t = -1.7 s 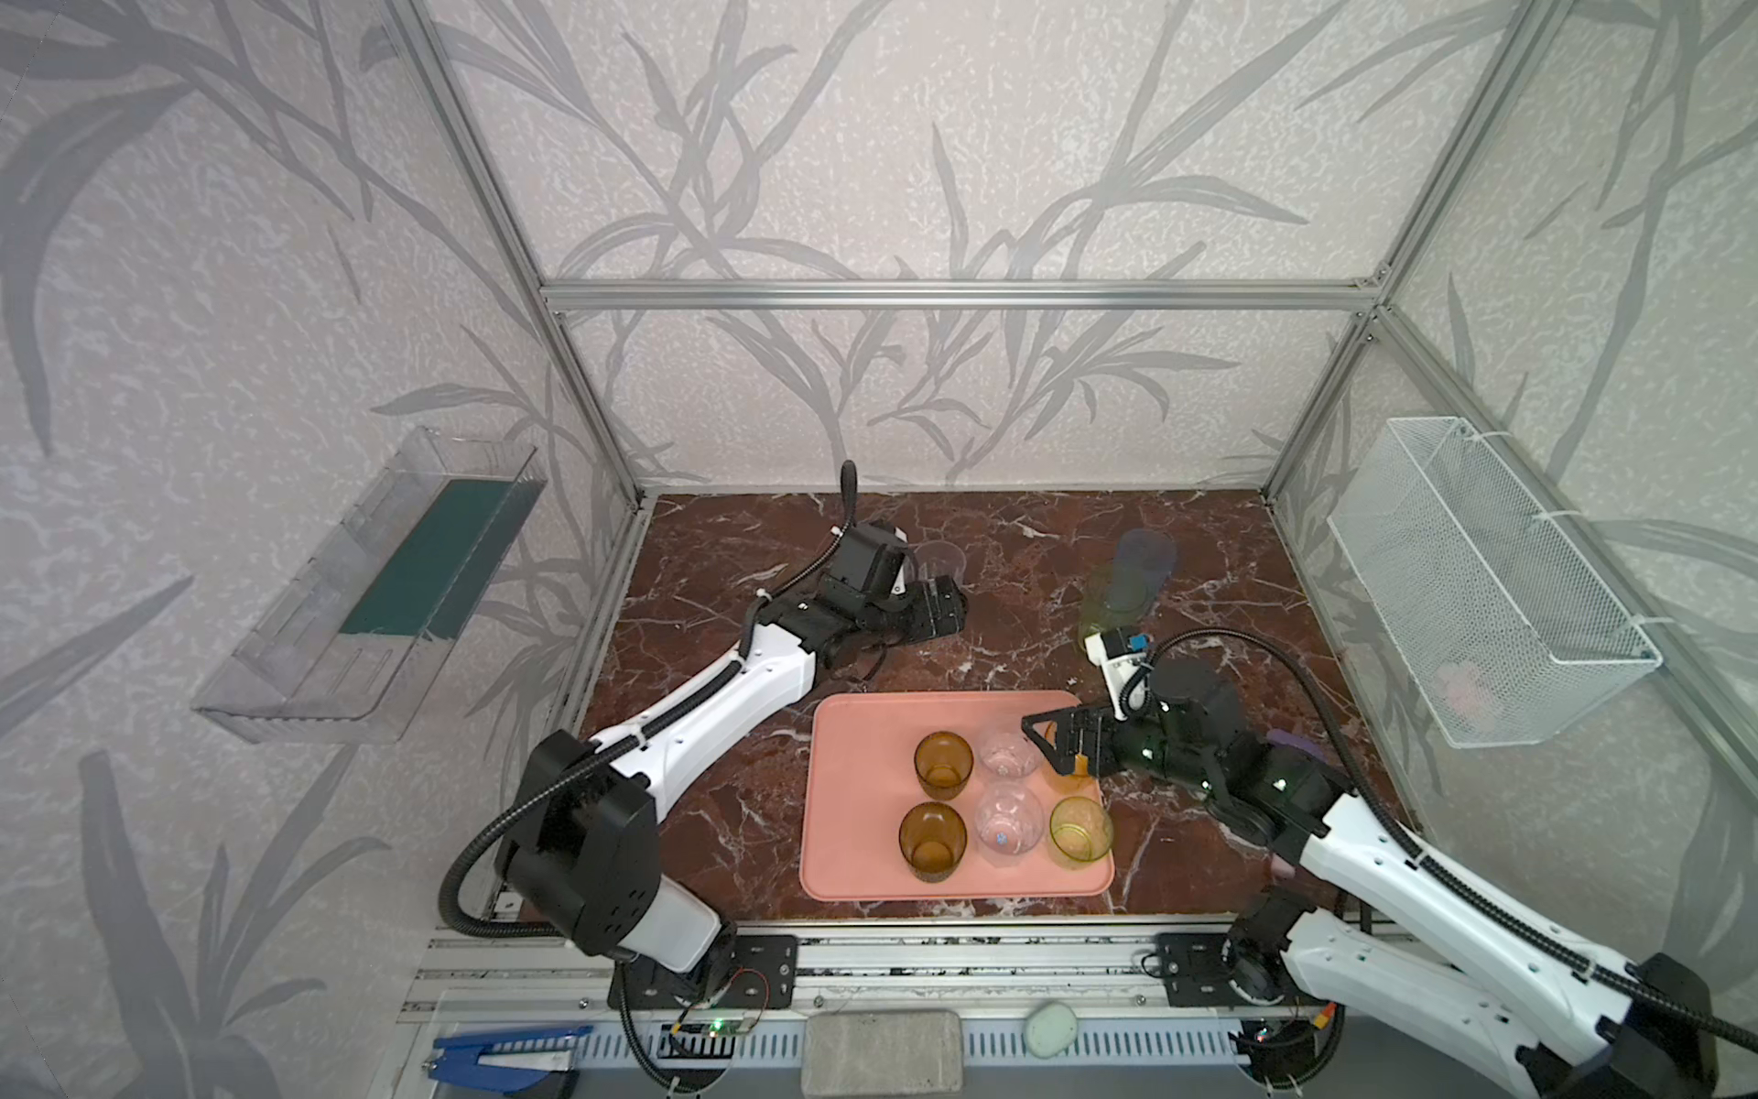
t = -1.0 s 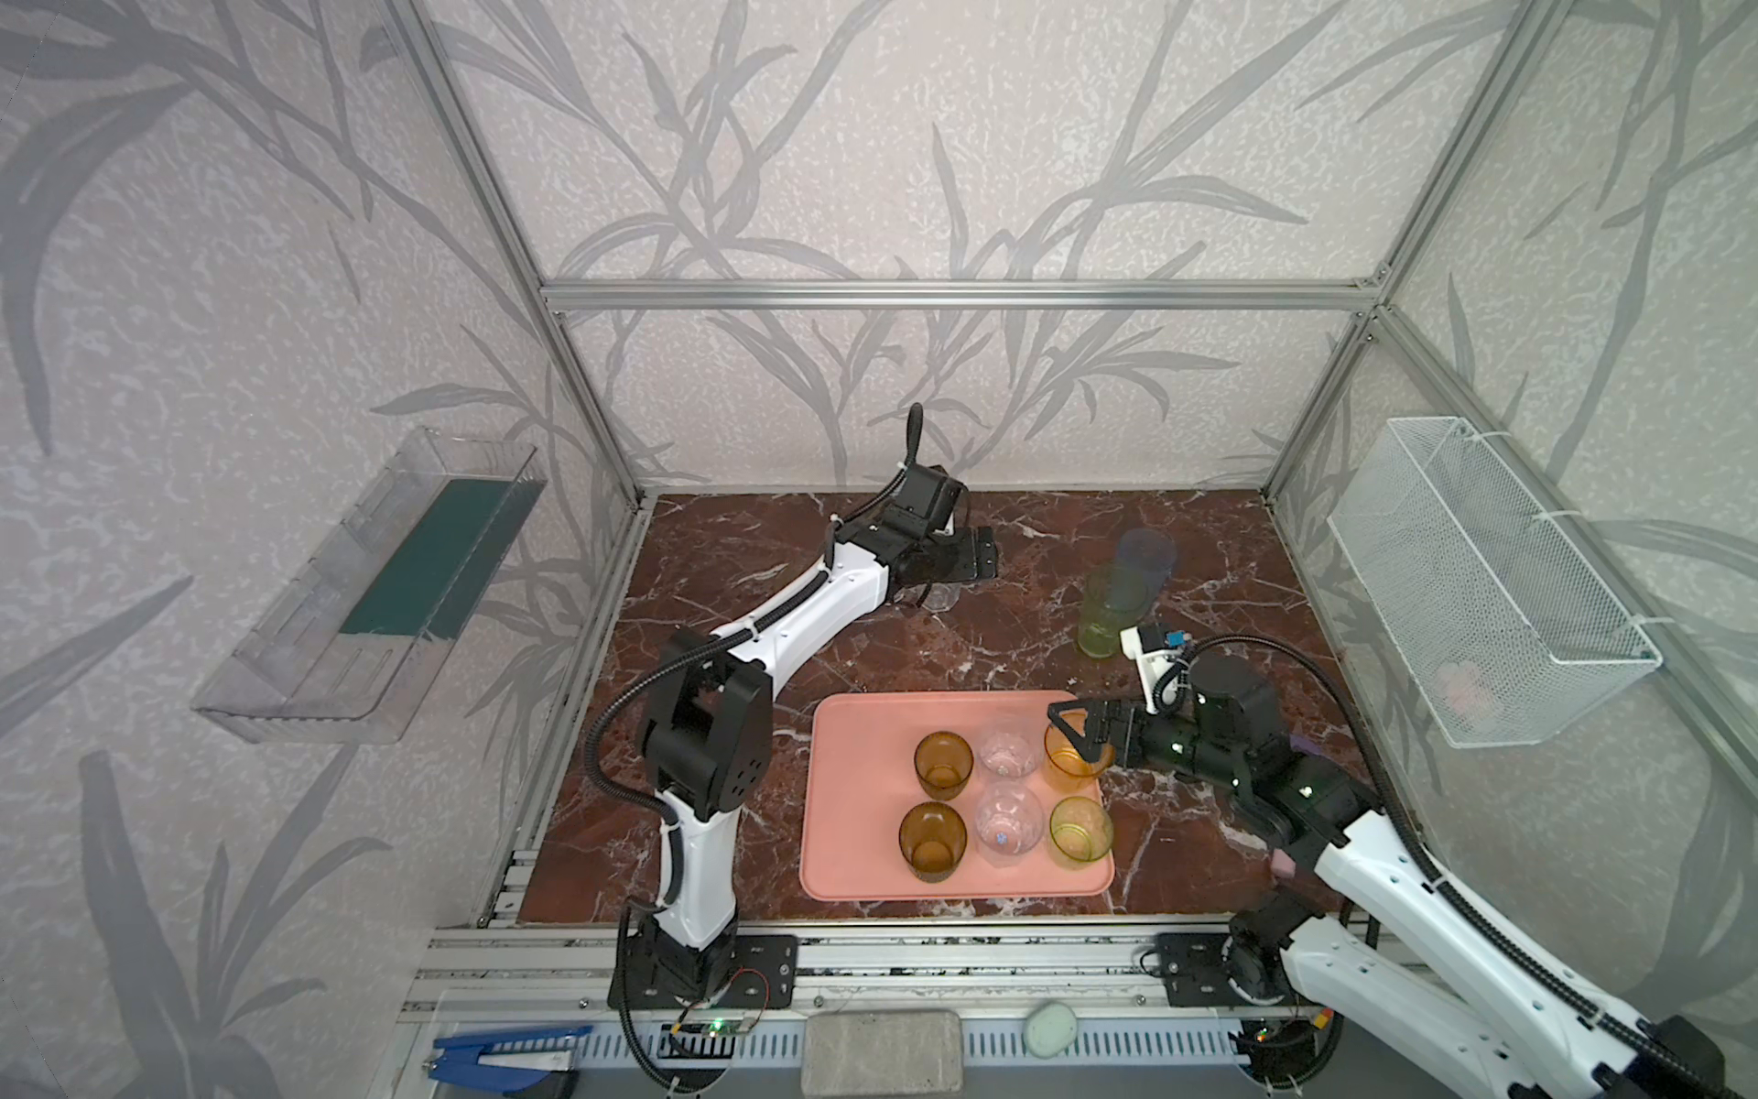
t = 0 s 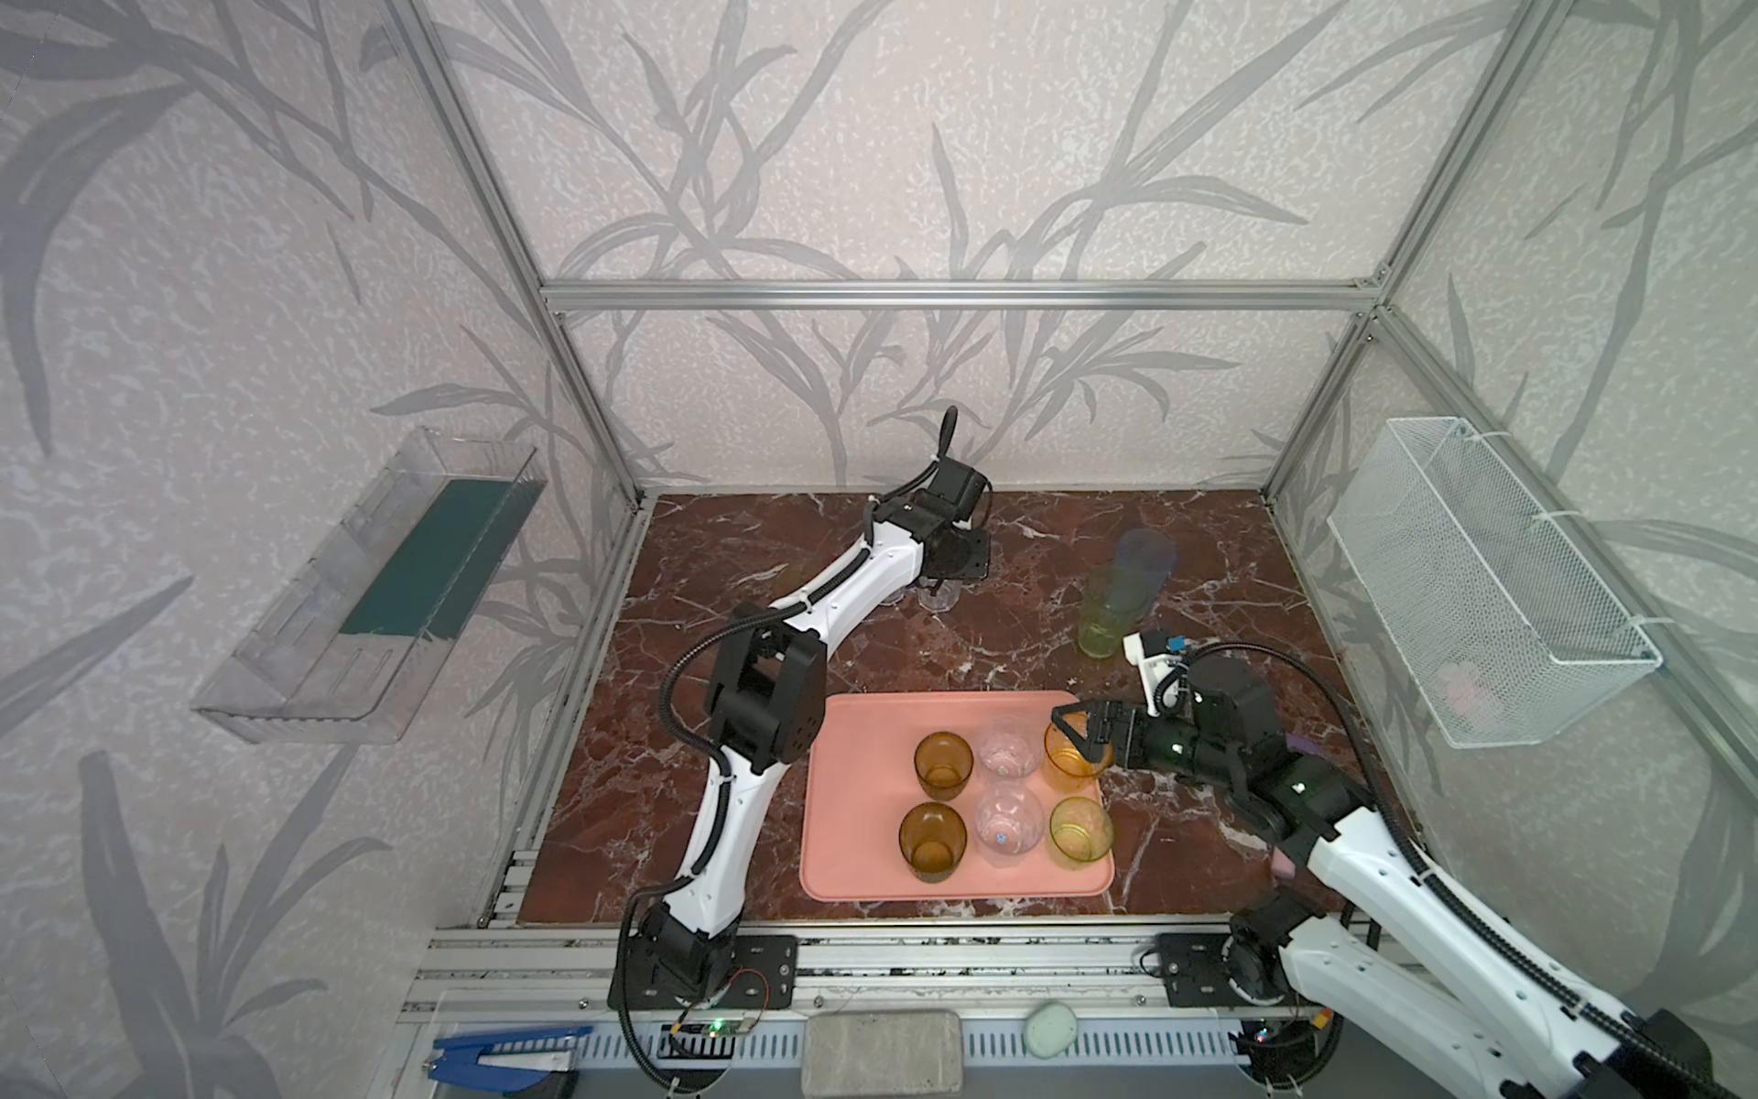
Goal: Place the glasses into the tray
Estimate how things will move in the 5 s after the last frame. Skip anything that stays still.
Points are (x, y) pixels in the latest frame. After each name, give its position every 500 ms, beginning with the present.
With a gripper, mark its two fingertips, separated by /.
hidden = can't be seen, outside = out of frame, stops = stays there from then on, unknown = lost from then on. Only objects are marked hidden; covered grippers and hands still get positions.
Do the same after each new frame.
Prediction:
robot's left gripper: (959, 561)/(983, 562) (958, 569)/(974, 571) (963, 570)/(969, 571) (966, 572)/(968, 572) (975, 583)/(977, 584) (970, 572)/(972, 572) (941, 587)/(943, 587) (885, 618)/(888, 619) (853, 665)/(856, 665) (849, 711)/(851, 711) (863, 756)/(865, 757)

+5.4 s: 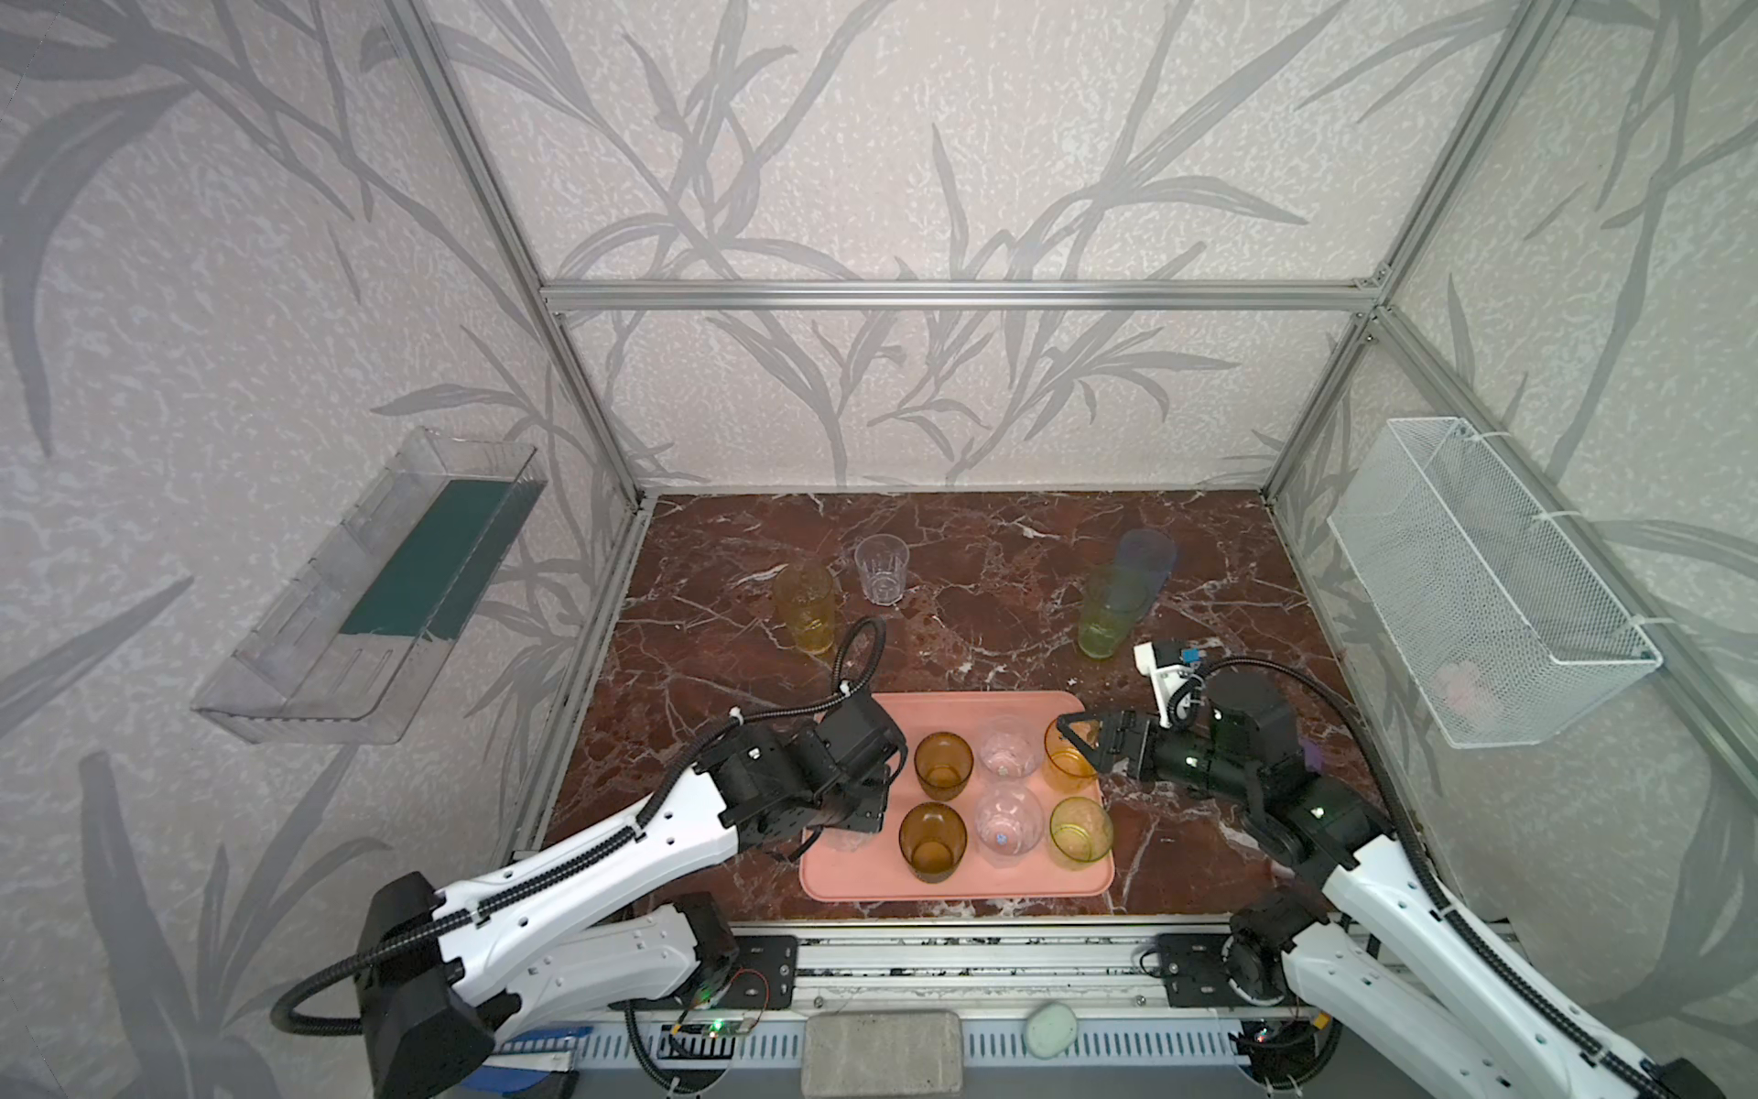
robot's left gripper: (864, 795)/(867, 795) (874, 811)/(876, 811) (884, 816)/(887, 817) (871, 813)/(895, 815) (831, 779)/(906, 779) (805, 746)/(878, 736) (797, 716)/(862, 696) (797, 705)/(855, 678) (783, 693)/(841, 666) (773, 694)/(832, 668) (760, 701)/(821, 674)
robot's right gripper: (1059, 722)/(1101, 727) (1057, 722)/(1100, 728) (1058, 721)/(1101, 726) (1058, 720)/(1101, 726) (1052, 704)/(1095, 711) (1030, 676)/(1073, 689) (957, 617)/(1002, 631) (911, 585)/(956, 598) (898, 568)/(939, 577) (893, 575)/(926, 579) (887, 551)/(914, 555)

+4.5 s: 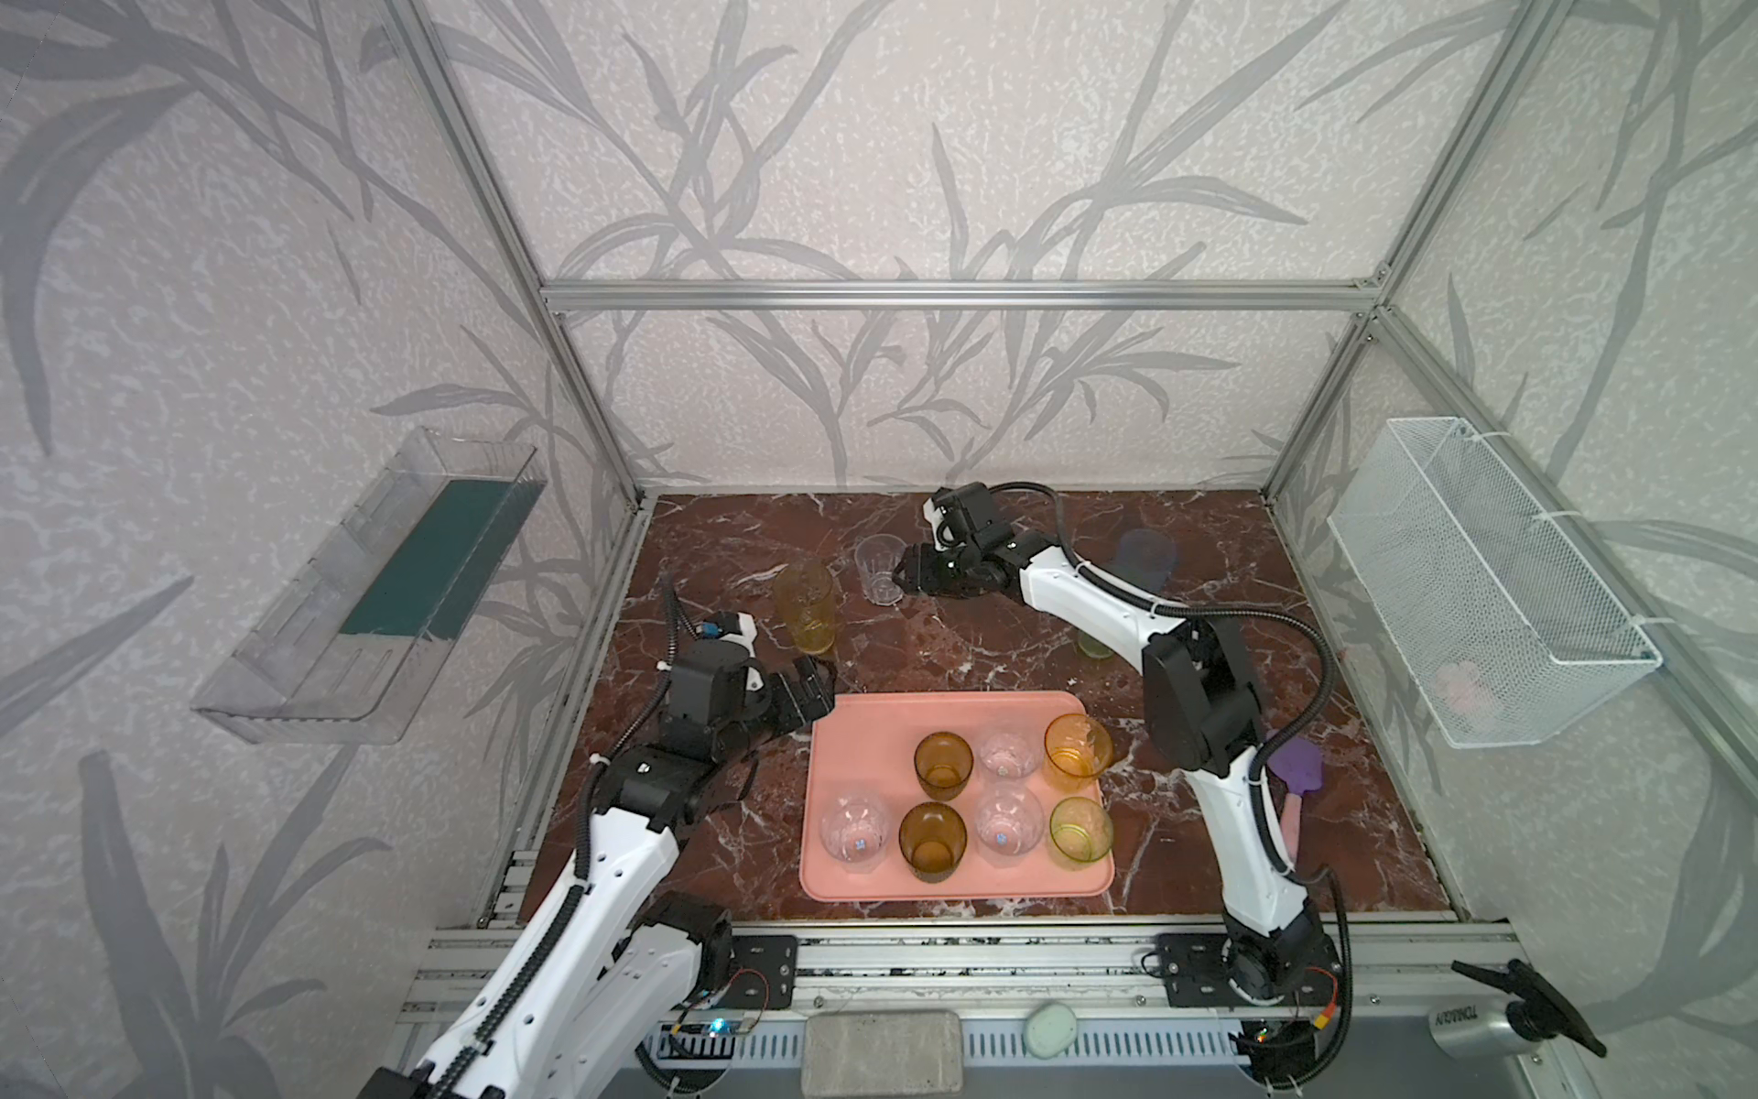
clear glass: (879, 569) (879, 569) (879, 569) (882, 573) (884, 577) (882, 571) (887, 574) (898, 574) (916, 579) (933, 584) (919, 636)
robot's right gripper: (892, 574)/(924, 579) (887, 550)/(914, 554) (893, 557)/(915, 560) (894, 553)/(915, 556) (902, 558)/(912, 559) (907, 563)/(912, 564) (914, 565)/(919, 565) (928, 565)/(932, 565) (948, 571)/(953, 571) (965, 576)/(970, 577) (951, 620)/(956, 619)

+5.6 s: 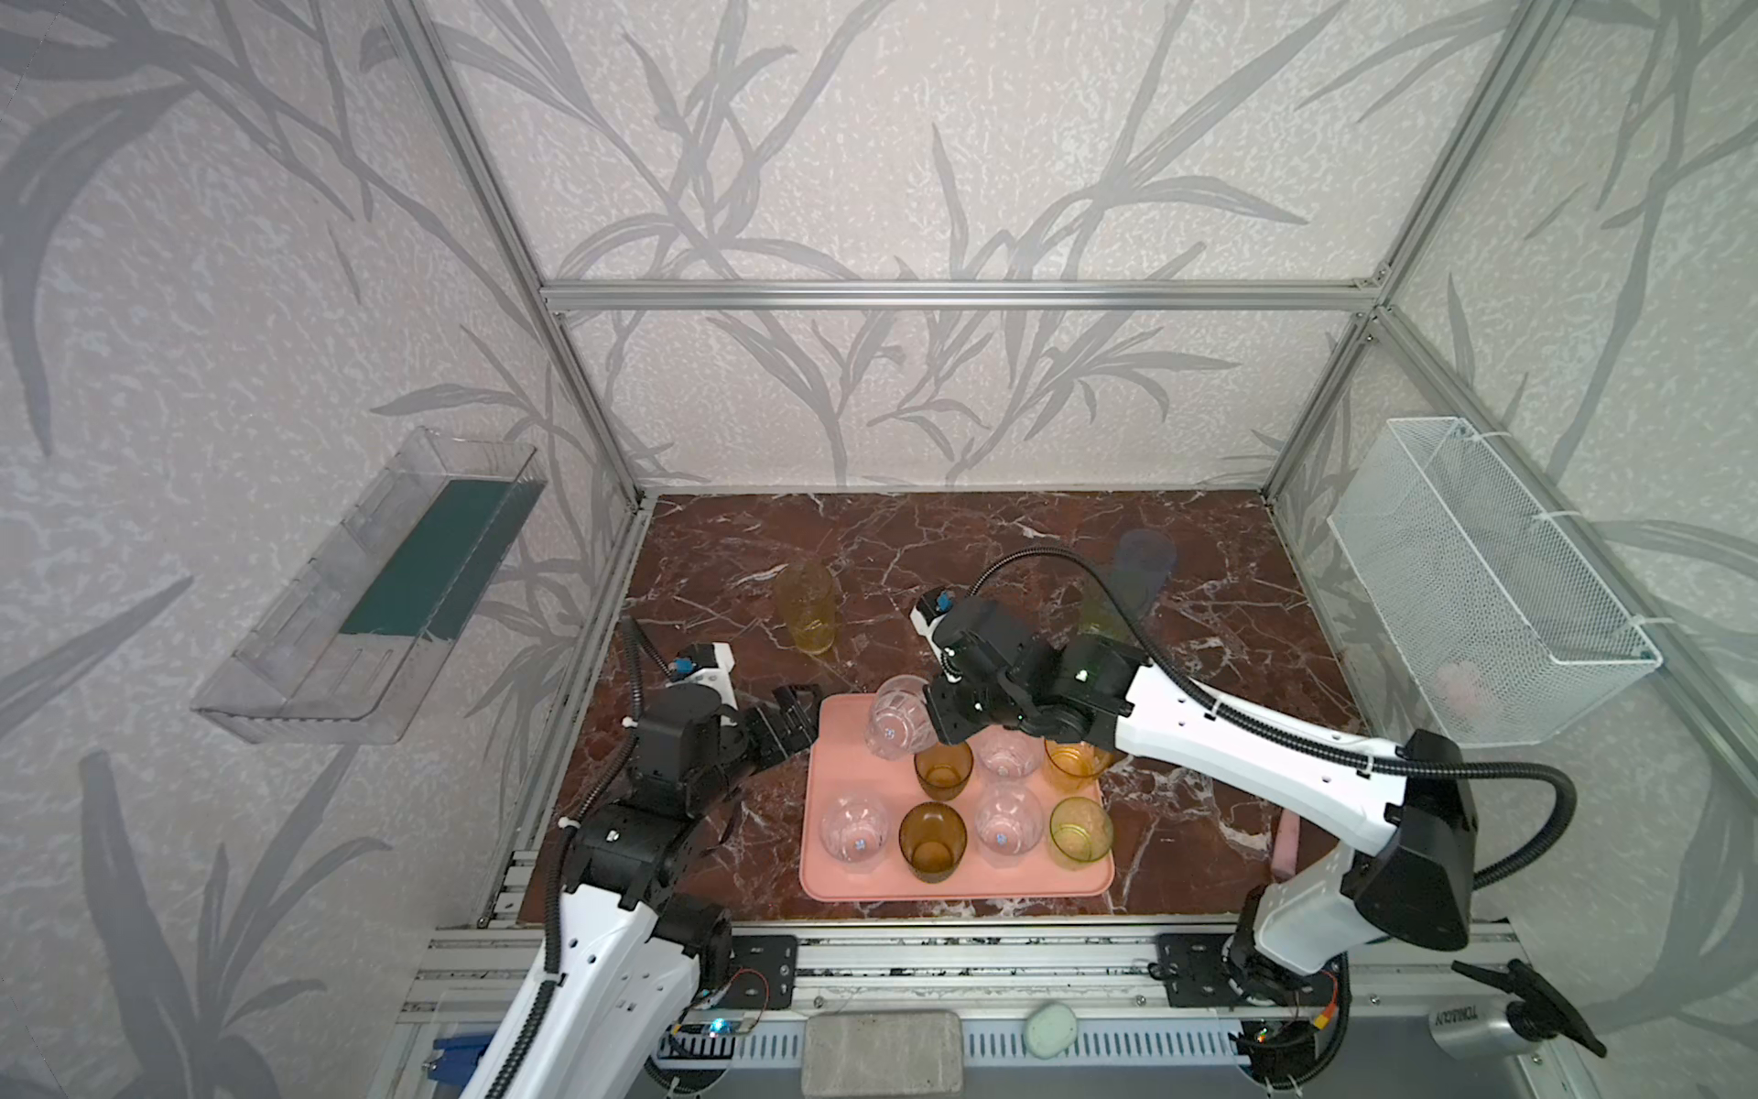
clear glass: (901, 717) (896, 745) (884, 745) (874, 751) stops
robot's left gripper: (762, 717)/(819, 691) (758, 720)/(816, 693) (754, 724)/(812, 696) (751, 727)/(809, 698) (749, 729)/(807, 700) (745, 720)/(803, 691) (732, 695)/(794, 666) (735, 656)/(801, 628) (759, 606)/(824, 581) (791, 577)/(842, 558) (818, 579)/(864, 566)
robot's right gripper: (929, 696)/(934, 693) (919, 723)/(925, 720) (910, 729)/(914, 726) (894, 733)/(899, 730) (873, 747)/(908, 727) (862, 716)/(932, 687) (883, 677)/(954, 663) (909, 681)/(978, 660) (957, 701)/(1023, 676) (983, 703)/(1049, 683) (1010, 698)/(1075, 683)

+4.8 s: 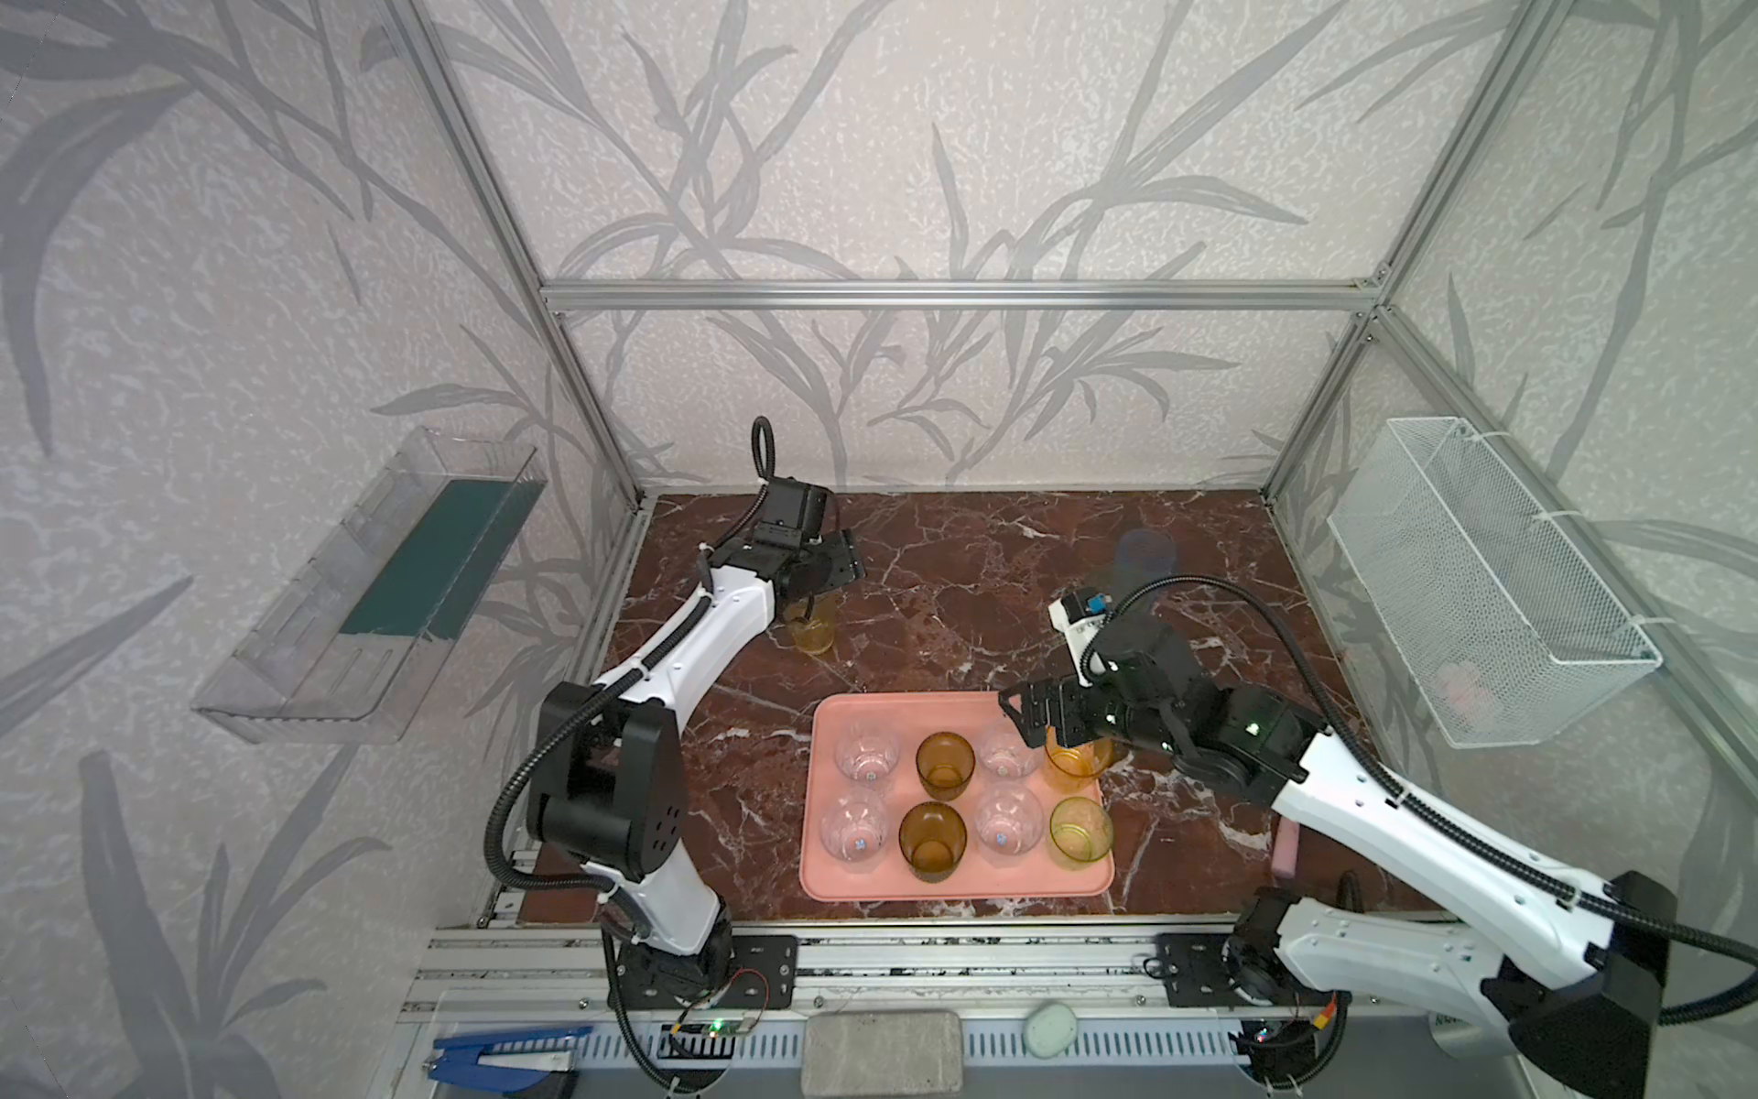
tall yellow glass: (805, 607) (805, 607) (806, 606) (814, 602) (823, 605) (845, 632) (854, 664) (854, 682) (859, 684) stops
robot's left gripper: (810, 573)/(857, 557) (821, 588)/(859, 579) (833, 586)/(838, 585) (833, 584)/(835, 584) (838, 582)/(840, 582) (858, 612)/(860, 612) (878, 645)/(881, 645) (874, 670)/(876, 670) (884, 678)/(886, 678) (891, 684)/(900, 684) (859, 680)/(930, 689)
robot's right gripper: (1001, 697)/(1067, 680) (1020, 705)/(1085, 690) (1024, 704)/(1090, 691) (1034, 710)/(1099, 700) (1038, 714)/(1101, 706) (1034, 687)/(1097, 678) (1037, 684)/(1101, 681) (1036, 683)/(1098, 686) stops

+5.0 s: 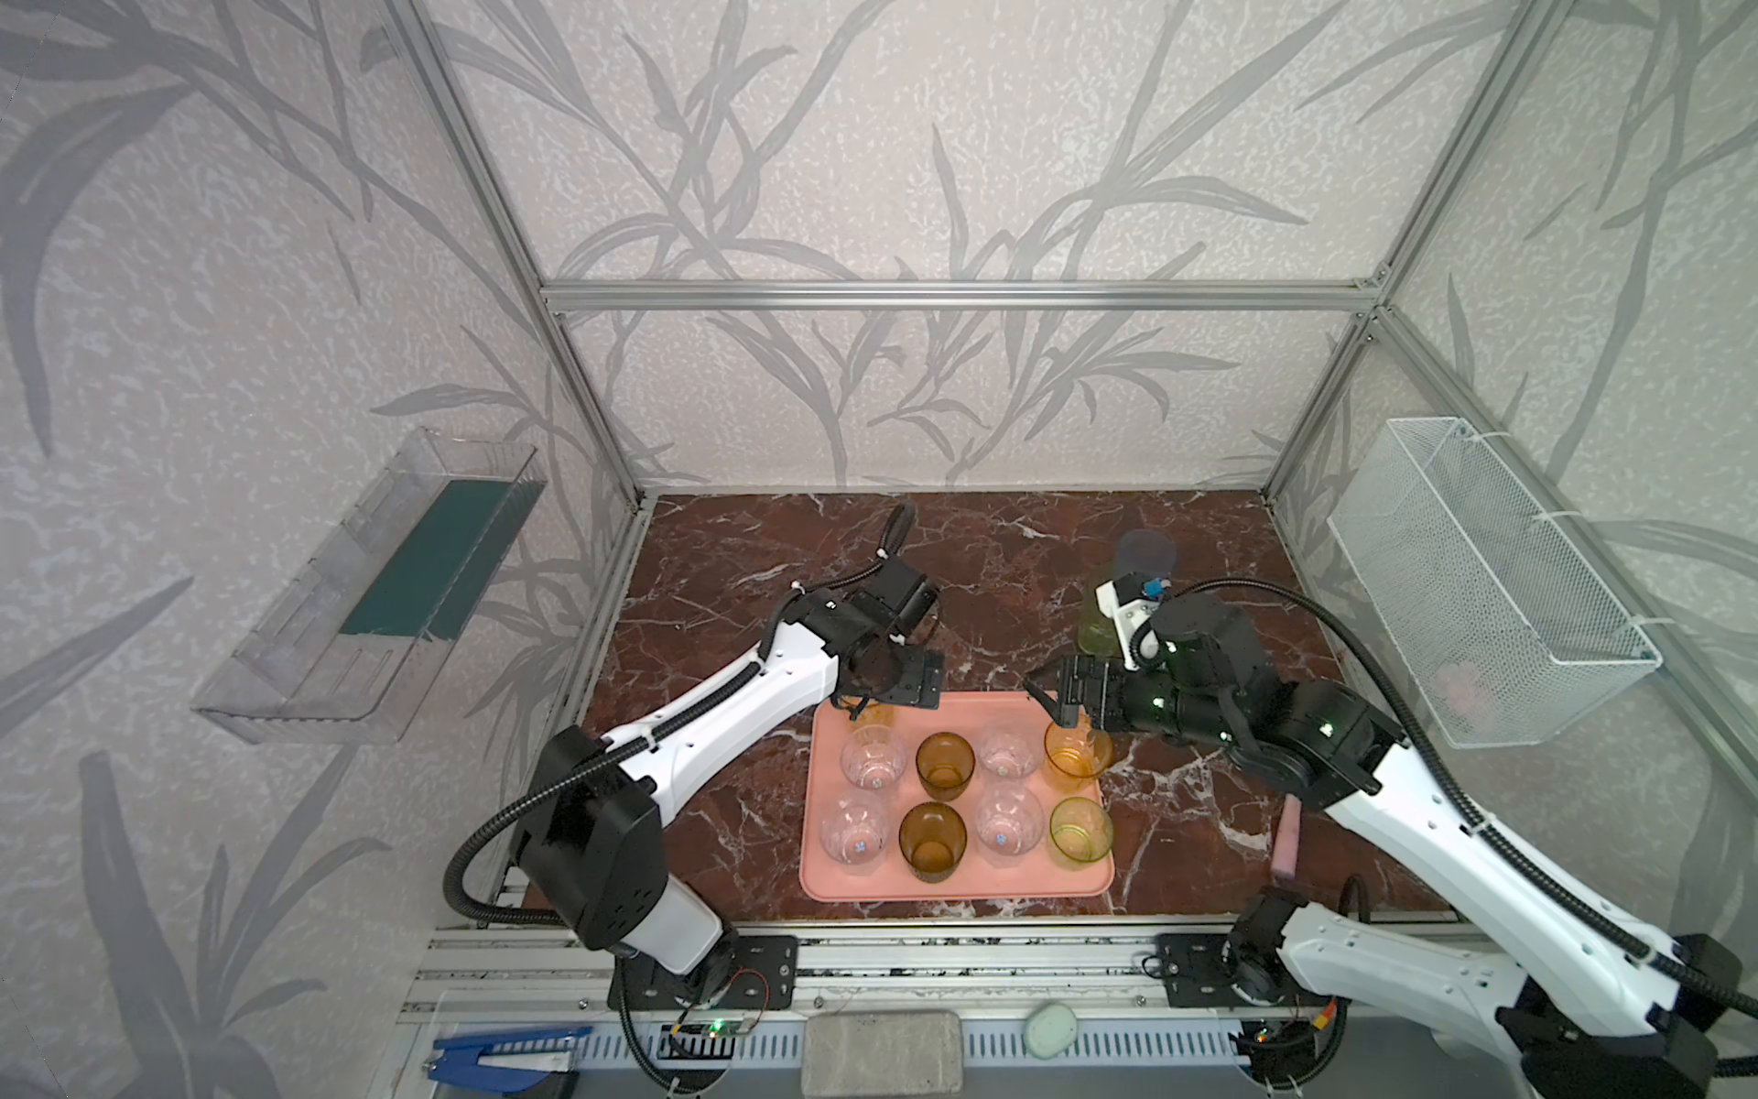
robot's left gripper: (859, 680)/(930, 689) (853, 672)/(927, 680) (825, 650)/(902, 656) (808, 656)/(885, 660) (803, 666)/(878, 672) (796, 670)/(870, 674) stops
robot's right gripper: (1025, 680)/(1086, 685) (1021, 677)/(1082, 682) (1032, 673)/(1096, 671) (1066, 634)/(1141, 627) (1098, 606)/(1175, 609) (1093, 601)/(1160, 604) (1071, 582)/(1111, 582) (1076, 592)/(1098, 591) (1079, 593)/(1087, 593) (1075, 594)/(1080, 594) (1060, 590)/(1064, 590)

